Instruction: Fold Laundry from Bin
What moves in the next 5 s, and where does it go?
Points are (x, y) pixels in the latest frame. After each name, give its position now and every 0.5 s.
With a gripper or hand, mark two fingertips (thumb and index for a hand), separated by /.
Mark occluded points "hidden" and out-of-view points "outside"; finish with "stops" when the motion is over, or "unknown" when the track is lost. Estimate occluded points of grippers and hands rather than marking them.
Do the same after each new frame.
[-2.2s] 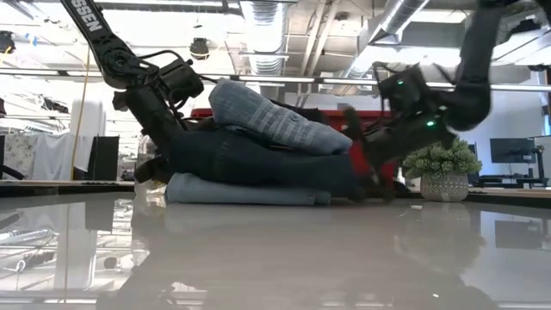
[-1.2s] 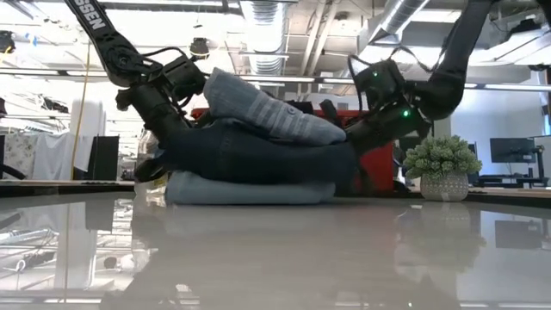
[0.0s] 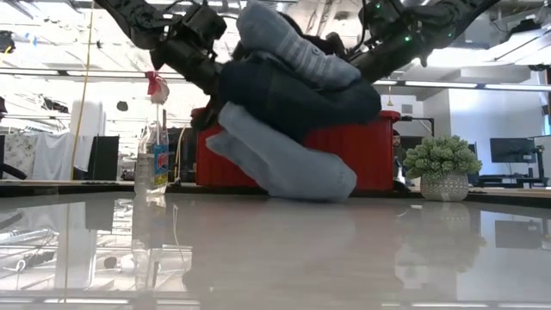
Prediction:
light blue folded jeans: (281, 158) (271, 126) (266, 98) (269, 76) (275, 67) (270, 105) hidden hidden hidden hidden hidden
dark navy folded jeans: (297, 97) (292, 64) (288, 40) (289, 32) (292, 39) (282, 94) (269, 118) hidden hidden hidden hidden
faded blue folded jeans: (294, 49) (297, 24) (300, 10) (304, 12) (310, 22) (296, 74) (285, 106) (276, 112) hidden hidden hidden
black folded garment: (308, 42) (313, 18) (316, 4) (319, 6) (324, 18) (315, 63) (308, 94) (307, 100) stops
hand on the right: outside outside outside outside outside outside (442, 18)/(436, 6) (458, 22)/(449, 9) (465, 26)/(456, 14) (461, 19)/(452, 8) (457, 15)/(448, 5)
robot's left gripper: (263, 110)/(266, 104) (259, 80)/(261, 74) (256, 34)/(258, 29) (268, 38)/(269, 34) (276, 19)/(277, 15) (279, 98)/(280, 95) (271, 127)/(275, 119) (250, 125)/(261, 117) (265, 67)/(273, 60) (300, 66)/(310, 70) (295, 98)/(305, 101)
robot's right gripper: (305, 87)/(310, 97) (296, 54)/(301, 65) (298, 21)/(301, 32) (289, 39)/(292, 48) (298, 27)/(300, 34) (296, 103)/(299, 109) (304, 133)/(309, 137) (307, 137)/(312, 141) (310, 140)/(315, 144) (308, 139)/(313, 143) (302, 135)/(307, 139)

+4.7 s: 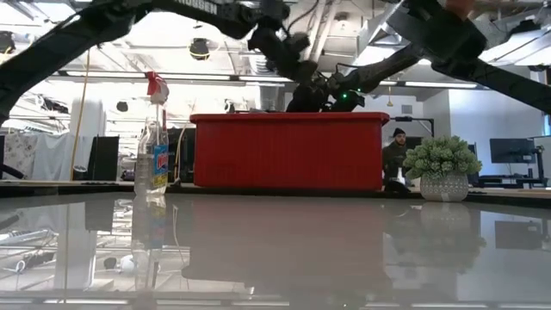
black folded garment: (307, 102) (306, 100) (300, 90) (293, 99) (285, 110) (276, 115) (270, 116) (269, 116) (267, 118) hidden hidden
robot's left gripper: (302, 83)/(312, 86) (294, 99)/(303, 101) (290, 91)/(290, 91) (269, 103)/(269, 103) (264, 113)/(264, 113) (260, 116)/(260, 116) (263, 113)/(265, 112) (249, 69)/(256, 66) (255, 78)/(261, 76) (240, 59)/(246, 57) outside
robot's right gripper: (306, 138)/(311, 142) (301, 134)/(306, 139) (302, 109)/(309, 116) (300, 108)/(304, 112) (310, 101)/(313, 106) (291, 89)/(291, 92) (282, 112)/(283, 114) (295, 112)/(297, 113) (300, 86)/(301, 88) (270, 97)/(270, 97) (286, 122)/(286, 122)

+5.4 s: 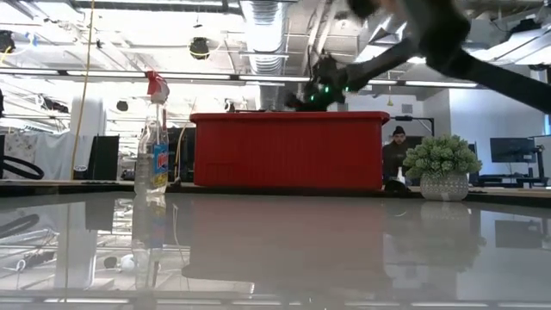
robot's left gripper: outside outside outside outside (164, 20)/(164, 20) (143, 63)/(143, 63) (152, 97)/(152, 97) stops
robot's right gripper: (292, 117)/(293, 117) (313, 48)/(313, 49) outside (377, 38)/(377, 38) (375, 71)/(374, 72) (402, 89)/(401, 90) (398, 102)/(398, 104) (405, 129)/(405, 131) (415, 150)/(414, 152) stops

